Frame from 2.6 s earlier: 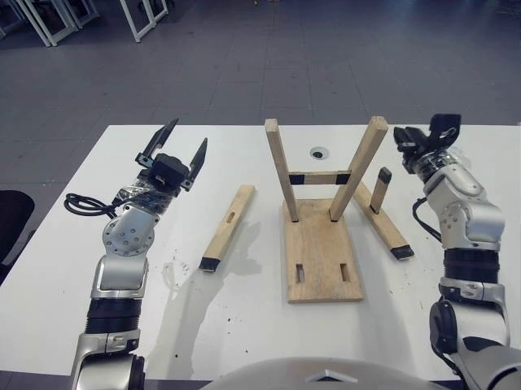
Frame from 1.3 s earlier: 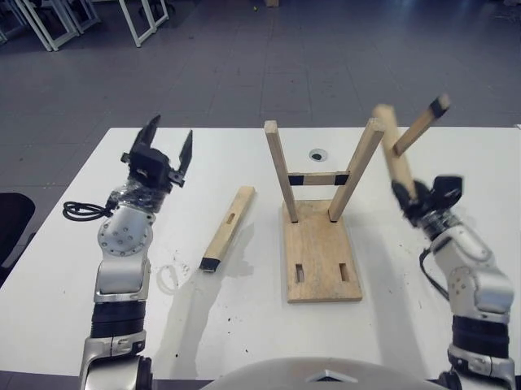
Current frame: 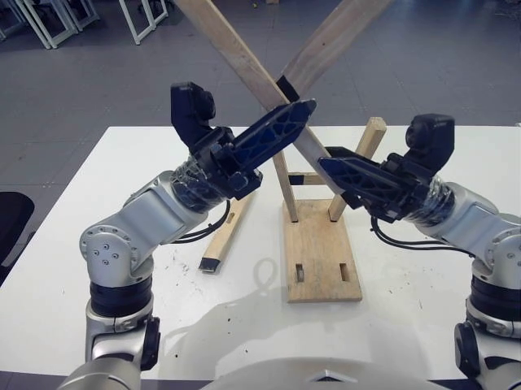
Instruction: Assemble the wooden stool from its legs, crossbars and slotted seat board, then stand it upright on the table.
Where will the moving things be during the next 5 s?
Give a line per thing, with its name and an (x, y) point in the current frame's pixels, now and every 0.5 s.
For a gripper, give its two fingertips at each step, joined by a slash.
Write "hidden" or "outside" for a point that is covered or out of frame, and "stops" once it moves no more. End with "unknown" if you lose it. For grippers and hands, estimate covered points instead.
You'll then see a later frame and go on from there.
wooden seat board with two attached legs: (323, 223) (323, 223) (323, 223) (321, 217) (320, 208) (326, 198) (331, 188) (336, 183) (318, 181) stops
wooden leg with attached crossbar: (275, 84) (239, 82) (266, 175) (284, 211) (295, 223) (307, 215) (319, 208) (324, 201) (312, 202) (308, 203) (305, 204)
left gripper: (298, 104)/(316, 101) (265, 103)/(280, 100) (274, 190)/(288, 205) (282, 220)/(296, 241) (289, 227)/(302, 248) (299, 219)/(310, 239) (309, 211)/(318, 230) (315, 203)/(324, 223) (303, 205)/(310, 224) (295, 207)/(303, 225) (239, 226)/(252, 231)
right gripper: (318, 160)/(326, 148) (314, 172)/(321, 163) (335, 259)/(339, 236) (348, 292)/(351, 267) (345, 287)/(348, 259) (294, 192)/(297, 157) (243, 97)/(247, 54) (263, 132)/(269, 110) (366, 71)/(375, 66) (385, 105)/(394, 102) (373, 130)/(384, 126)

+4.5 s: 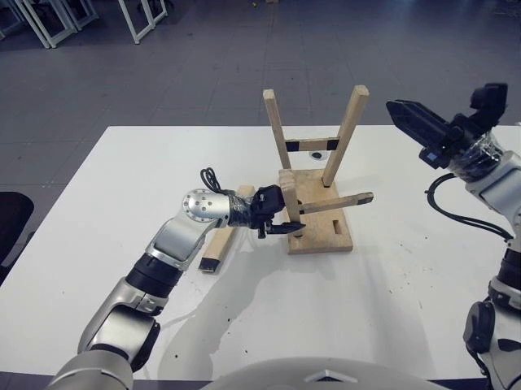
wooden seat board with two attached legs: (317, 184) (317, 184) (317, 184) (317, 184) (317, 184) (317, 184) (317, 184) (314, 184) (304, 184) (301, 181) (303, 161)
wooden leg with attached crossbar: (308, 203) (305, 204) (304, 204) (304, 204) (304, 204) (304, 204) (304, 204) (293, 202) (259, 195) (253, 188) (259, 163)
slotted wooden leg: (228, 228) (228, 228) (243, 186) (272, 106) (309, 62) (364, 88) (419, 115) (434, 151) (367, 208) (345, 193) (335, 174)
left gripper: (299, 206)/(306, 225) (243, 224)/(256, 231) (228, 196)/(243, 199) (248, 128)/(264, 135) (254, 88)/(270, 97) (228, 107)/(246, 113) (203, 126)/(223, 128) (189, 142)/(209, 142) (196, 150)/(216, 152) (203, 156)/(221, 159) (206, 160)/(224, 163)
right gripper: (386, 103)/(395, 101) (374, 128)/(384, 124) (360, 126)/(369, 119) (343, 100)/(350, 91) (341, 91)/(347, 80) (368, 114)/(375, 104) (395, 137)/(404, 129) (394, 172)/(403, 163) (334, 232)/(340, 217) (319, 215)/(326, 201) (313, 194)/(320, 181)

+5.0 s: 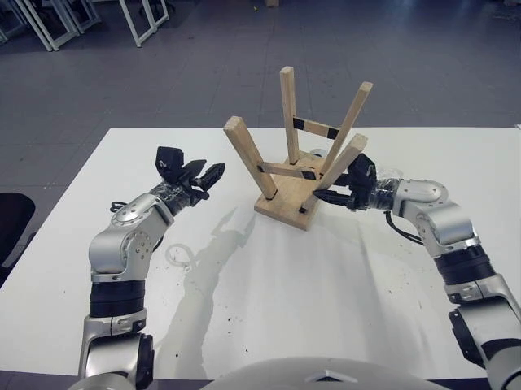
wooden seat board with two attached legs: (304, 160) (303, 161) (302, 160) (300, 160) (297, 160) (307, 160) (310, 162) (311, 165) (313, 167) (313, 167) (313, 172)
wooden leg with attached crossbar: (260, 161) (259, 161) (258, 159) (255, 160) (252, 161) (264, 157) (261, 154) (255, 151) (253, 150) (253, 150) (249, 152)
slotted wooden leg: (335, 172) (325, 171) (320, 175) (316, 175) (313, 175) (319, 173) (312, 176) (300, 182) (294, 184) (294, 184) (281, 190)
left gripper: (206, 160)/(225, 163) (211, 50)/(237, 59) (285, 113)/(305, 130) (289, 136)/(305, 149) (294, 159)/(306, 169) (248, 43)/(280, 66) (211, 23)/(248, 45) (176, 26)/(216, 44) (114, 16)/(160, 26) (67, 12)/(117, 17) (147, 71)/(180, 87)
right gripper: (313, 193)/(320, 180) (307, 192)/(314, 178) (302, 195)/(310, 180) (300, 195)/(308, 180) (298, 196)/(306, 180) (302, 194)/(311, 178) (305, 181)/(312, 160) (307, 165)/(313, 137) (283, 101)/(291, 76) (270, 12)/(281, 1) (290, 65)/(303, 55)

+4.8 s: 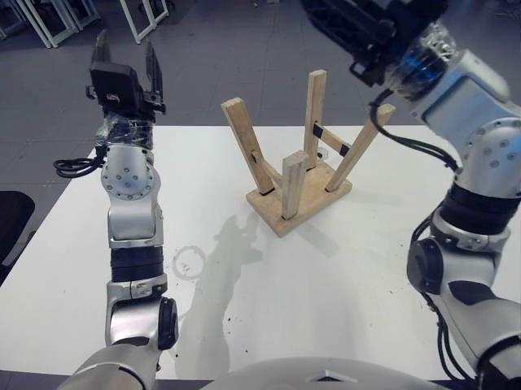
wooden seat board with two attached legs: (313, 167) (313, 180) (313, 183) (313, 184) (312, 187) (312, 194) (318, 194) (325, 187) (329, 186) stops
wooden leg with attached crossbar: (253, 150) (243, 155) (242, 155) (243, 154) (245, 153) (248, 156) (254, 168) (266, 181) (274, 181) stops
slotted wooden leg: (294, 184) (263, 199) (255, 202) (253, 200) (248, 201) (241, 204) (246, 185) (262, 150) (274, 144) (278, 141) (278, 143)
left gripper: (104, 30)/(150, 40) (212, 133)/(226, 158) (239, 160)/(247, 186) (245, 169)/(254, 190) (244, 175)/(253, 194) (235, 177)/(243, 197) (241, 160)/(249, 171) (256, 143)/(264, 147) (259, 170)/(268, 192) (264, 188)/(270, 211) (268, 195)/(273, 211)
right gripper: (301, 2)/(317, 0) (272, 159)/(283, 137) (320, 179)/(328, 156) (386, 166)/(392, 145) (398, 175)/(404, 154) (354, 201)/(363, 180) (345, 174)/(353, 165) (343, 137)/(349, 143) (363, 149)/(365, 162) (382, 184)/(389, 184) (372, 217)/(384, 199)

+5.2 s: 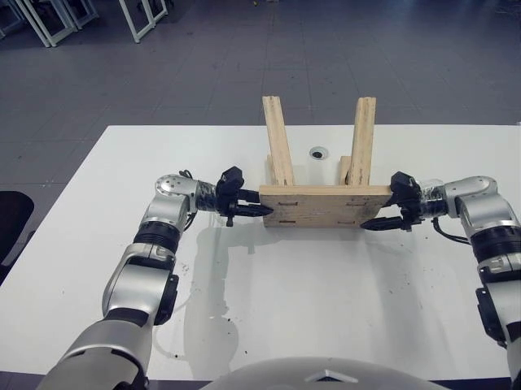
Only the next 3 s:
wooden seat board with two attached legs: (331, 187) (317, 187) (316, 132) (307, 123) stops
wooden leg with attached crossbar: (278, 184) hidden (262, 180) (254, 163) (257, 160) (260, 162) (260, 166)
slotted wooden leg: (278, 145) (255, 147) hidden hidden hidden (255, 126) (252, 129)
left gripper: (269, 197)/(274, 210) (240, 197)/(247, 209) (240, 121)/(242, 109) (239, 99)/(240, 83) (237, 97)/(237, 63) outside (225, 54)/(257, 50)
right gripper: (360, 226)/(372, 203) (366, 204)/(374, 193) (372, 108)/(376, 123) (350, 89)/(352, 107) (359, 55)/(362, 87) (351, 16)/(367, 25) (332, 34)/(357, 34)

